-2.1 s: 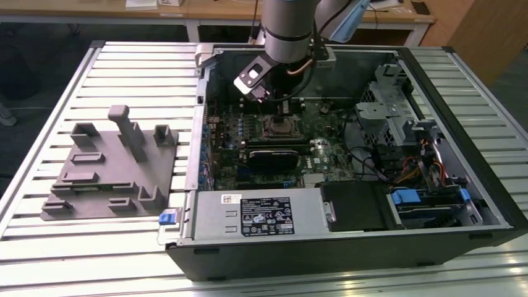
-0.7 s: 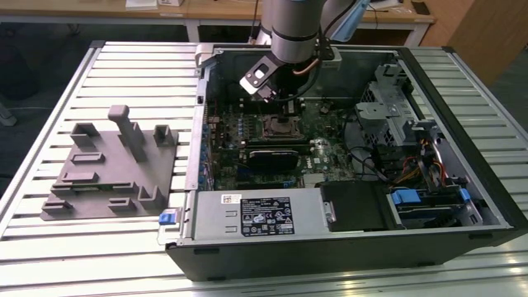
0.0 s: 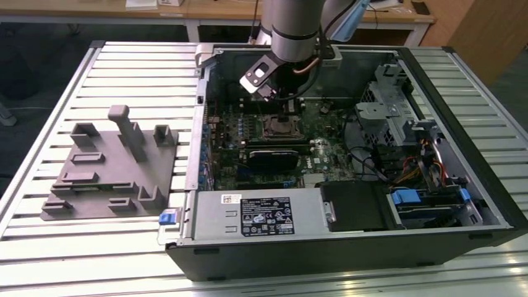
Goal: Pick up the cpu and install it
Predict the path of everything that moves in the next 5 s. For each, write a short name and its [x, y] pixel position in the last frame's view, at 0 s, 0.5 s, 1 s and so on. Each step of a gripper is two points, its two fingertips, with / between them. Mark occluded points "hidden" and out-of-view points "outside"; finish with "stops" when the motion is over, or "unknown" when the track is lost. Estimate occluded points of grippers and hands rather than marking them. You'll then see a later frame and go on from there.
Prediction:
gripper: [282, 125]/[282, 124] [282, 124]/[282, 124] [282, 122]/[282, 122] [283, 117]/[283, 116] [285, 107]/[285, 107] [286, 102]/[286, 101] stops

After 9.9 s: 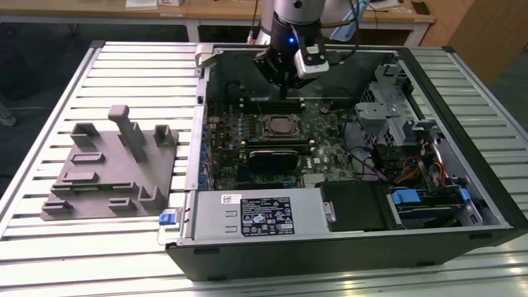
gripper: [281, 103]/[281, 103] [281, 102]/[281, 102] [282, 102]/[282, 102] [282, 102]/[281, 102] [281, 103]/[281, 103] [280, 103]/[280, 103] [280, 103]/[279, 103] [277, 103]/[277, 103] [273, 104]/[273, 104] [269, 104]/[269, 104] [266, 106]/[266, 106]

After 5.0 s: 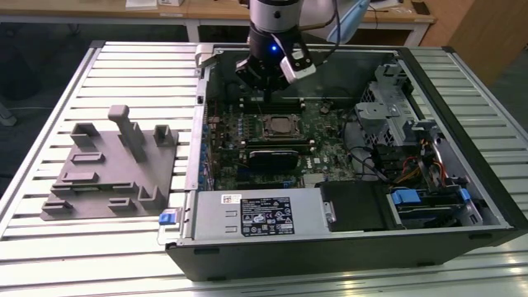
thin metal socket lever: [259, 108] [259, 108] [259, 108] [259, 108] [259, 108] [259, 108] [259, 108] [259, 108] [259, 107] [265, 107] [275, 109]
gripper: [266, 106]/[266, 106] [262, 107]/[262, 107] [257, 108]/[257, 108] [253, 108]/[253, 108] [250, 108]/[250, 108] [249, 106]/[249, 106] [248, 105]/[248, 105] [249, 104]/[249, 104] [253, 104]/[253, 104] [261, 104]/[260, 104] [266, 104]/[266, 104]

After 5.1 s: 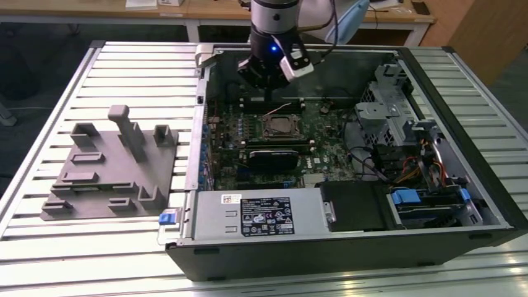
gripper: [267, 104]/[266, 104] [267, 104]/[267, 104] [269, 103]/[269, 103] [271, 105]/[271, 105] [272, 107]/[272, 107] [275, 108]/[275, 108] stops

